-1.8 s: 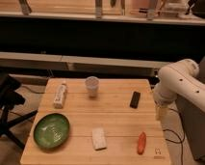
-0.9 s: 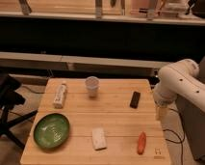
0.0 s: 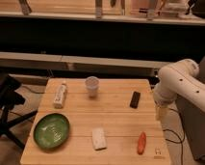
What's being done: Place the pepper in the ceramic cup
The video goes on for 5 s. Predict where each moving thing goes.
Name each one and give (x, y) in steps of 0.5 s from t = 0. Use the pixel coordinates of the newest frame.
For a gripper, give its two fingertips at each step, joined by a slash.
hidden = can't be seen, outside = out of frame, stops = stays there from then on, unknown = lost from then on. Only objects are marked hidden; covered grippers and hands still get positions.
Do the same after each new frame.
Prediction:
robot's right gripper: (159, 120)/(153, 96) (157, 128)/(149, 104) (156, 131)/(147, 107) (153, 136)/(143, 111) (152, 139)/(141, 115) (150, 142)/(138, 117) (149, 145)/(136, 121) (148, 146)/(135, 122) (147, 147)/(134, 124) (147, 150)/(134, 127) (147, 152)/(132, 130)

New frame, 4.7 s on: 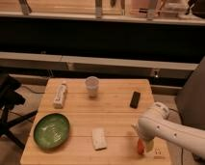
red pepper: (142, 143) (142, 143) (141, 143) (141, 143) (140, 144) (140, 144) (139, 144) (139, 144) (138, 144) (137, 142) (136, 138)
robot's right gripper: (147, 150)/(133, 128) (146, 153)/(132, 131) (146, 155)/(131, 133) (146, 156)/(131, 134) (146, 157)/(130, 135) (146, 157)/(130, 136) (145, 158)/(129, 136) (144, 157)/(129, 137) (142, 156)/(129, 139) (137, 150)/(133, 145) (136, 145)/(134, 144)

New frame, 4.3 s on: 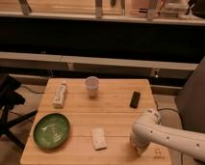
red pepper: (137, 143) (136, 140) (136, 136) (135, 132) (134, 125) (131, 120) (130, 117) (127, 113) (124, 108) (119, 104) (114, 97)
robot's right gripper: (139, 152)/(132, 143) (136, 148)/(134, 146) (135, 142)/(134, 141) (135, 136)/(134, 135) (135, 133)/(133, 131) (132, 128)/(131, 127) (131, 124)/(130, 123) (128, 120)/(127, 119) (125, 115)/(123, 113) (121, 110)/(119, 109) (116, 105)/(115, 104)

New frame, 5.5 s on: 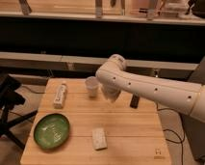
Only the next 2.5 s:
red pepper: (108, 92) (104, 89) (103, 87) (102, 84) (100, 82) (98, 79)
robot's right gripper: (112, 101)/(110, 100) (107, 97)/(105, 96) (106, 95)/(105, 95) (105, 93)/(104, 92) (104, 91)/(103, 90) (103, 89)/(102, 88)

